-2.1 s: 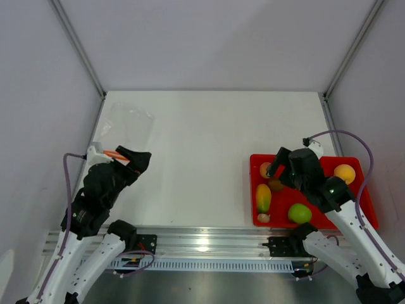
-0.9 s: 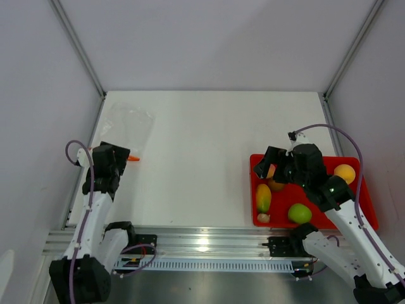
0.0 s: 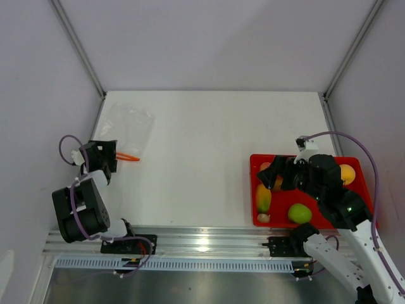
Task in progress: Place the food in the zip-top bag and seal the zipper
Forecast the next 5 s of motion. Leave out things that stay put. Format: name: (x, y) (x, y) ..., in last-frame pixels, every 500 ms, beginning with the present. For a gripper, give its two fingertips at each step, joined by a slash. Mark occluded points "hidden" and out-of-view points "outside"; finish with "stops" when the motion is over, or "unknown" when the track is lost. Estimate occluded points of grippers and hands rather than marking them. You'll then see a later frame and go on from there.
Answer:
clear zip-top bag with orange zipper: (125, 131) (125, 131) (130, 133) (142, 139) (151, 156) (162, 171) (176, 179) (177, 181) (177, 181) (178, 179) (180, 179)
robot's left gripper: (116, 160)/(115, 142) (120, 155)/(119, 141) (120, 144)/(120, 144) (138, 136)/(138, 136) (162, 158)/(162, 158) (179, 174)/(179, 174) (188, 179)/(188, 179) (183, 182)/(183, 182) (185, 178)/(185, 178) (190, 177)/(190, 177) (193, 177)/(193, 177)
robot's right gripper: (257, 173)/(277, 172) (257, 172)/(277, 171) (256, 171)/(277, 170) (238, 176)/(260, 172) (209, 192)/(232, 182) (189, 191)/(211, 181) (187, 199)/(207, 188) (186, 198)/(205, 188) (187, 203)/(204, 194) (185, 200)/(202, 191) (186, 197)/(202, 190)

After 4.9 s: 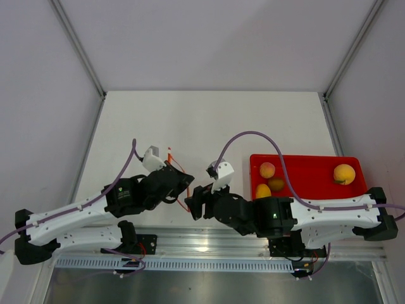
clear zip-top bag with orange zipper: (180, 179) (181, 178) (181, 178) (183, 178) (185, 177) (189, 174) (191, 174) (193, 174) (196, 174) (199, 175) (201, 181)
robot's left gripper: (192, 177)/(192, 177) (194, 177)/(194, 177) (195, 177)/(195, 177) (196, 177)/(196, 177) (183, 177)/(200, 170) (165, 176)/(179, 171) (168, 187)/(183, 181) (179, 184)/(190, 179) (189, 181)/(192, 180) (190, 170)/(190, 170) (203, 185)/(203, 185)
robot's right gripper: (186, 198)/(202, 191) (185, 198)/(199, 192) (187, 199)/(201, 194) (193, 198)/(198, 196) (197, 193)/(197, 193) (204, 191)/(204, 191) (205, 190)/(205, 190) (207, 190)/(207, 190) (210, 189)/(210, 189) (213, 183)/(213, 183) (216, 186)/(216, 186)

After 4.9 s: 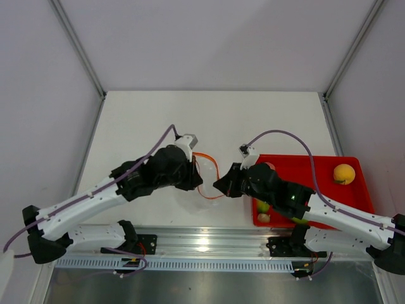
clear zip-top bag with orange zipper: (202, 181) (198, 182) (194, 183) (193, 185) (195, 186) stops
yellow-orange round fruit: (344, 174) (344, 174) (344, 174) (344, 174) hidden hidden hidden hidden hidden hidden (304, 143)
robot's left gripper: (202, 180)/(202, 180) (208, 183)/(208, 183) (210, 180)/(210, 180) (212, 183)/(212, 183) (213, 185)/(213, 185) (217, 187)/(217, 187) stops
robot's right gripper: (214, 184)/(214, 184) (221, 187)/(238, 186) (260, 158)/(282, 168) (314, 151)/(327, 171) (344, 164)/(349, 186) (343, 161)/(349, 182) (343, 161)/(349, 181) (343, 164)/(349, 184) (340, 167)/(346, 184) (339, 163)/(346, 180) (305, 137)/(319, 153)

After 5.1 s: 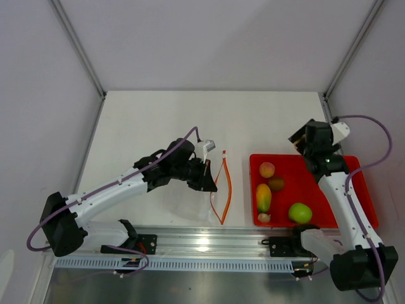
yellow-orange round fruit: (304, 143) (257, 167) (230, 187) (227, 192) (223, 193) (193, 190) (193, 195) stops
green apple: (300, 213) (300, 213) (300, 213) (300, 213) (300, 213) (300, 213) (300, 213) (300, 213) (299, 213) (295, 212) (288, 206)
robot's right gripper: (299, 136)/(314, 151) (241, 166)/(257, 165) (226, 191)/(238, 185) (219, 199)/(234, 191) (215, 192)/(233, 183) (230, 179)/(251, 173) (267, 159)/(288, 169) (290, 166)/(305, 185) (291, 181)/(306, 199) (290, 189)/(305, 207) (285, 193)/(299, 208)

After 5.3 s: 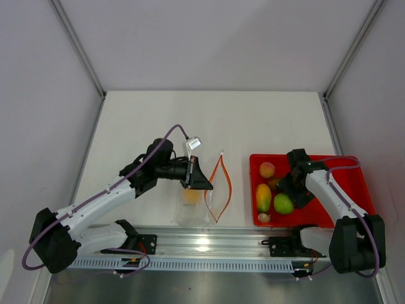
green apple: (284, 203) (283, 210) (286, 212) (290, 213) (288, 212) (287, 204) (276, 185) (245, 178) (217, 180) (215, 188) (197, 207)
robot's left gripper: (213, 187)/(213, 187) (212, 188)/(212, 188) (211, 189)/(211, 189) (210, 187)/(210, 187) (207, 186)/(207, 186) (206, 186)/(206, 186) (206, 186)/(206, 186) (207, 185)/(207, 185) (206, 184)/(206, 184) (202, 184)/(202, 184) (201, 180)/(201, 180)
robot's right gripper: (282, 193)/(295, 206) (281, 192)/(292, 202) (281, 192)/(300, 207) (281, 203)/(301, 216) (281, 202)/(299, 213) (282, 198)/(297, 207) (277, 175)/(292, 185) (237, 165)/(250, 167) (210, 177)/(222, 174) (204, 186)/(218, 181) (206, 183)/(227, 176)

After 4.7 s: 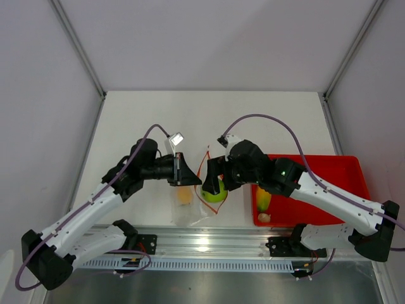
yellow-orange round fruit: (184, 195) (190, 192) (196, 191) stops
green apple: (215, 191) (198, 208) (199, 212) stops
pinkish peach: hidden hidden (267, 170) (267, 170) (267, 170) (267, 170) (268, 170) (254, 160) (230, 172) (211, 182) (207, 181)
robot's right gripper: (204, 187)/(222, 180) (212, 173)/(234, 167) (260, 159)/(283, 163) (258, 164)/(280, 168) (258, 168)/(278, 172) (260, 169)/(276, 172) (262, 169)/(275, 171) (260, 150)/(274, 152) (219, 183)/(227, 174) (205, 189)/(212, 179) (200, 189)/(212, 174)

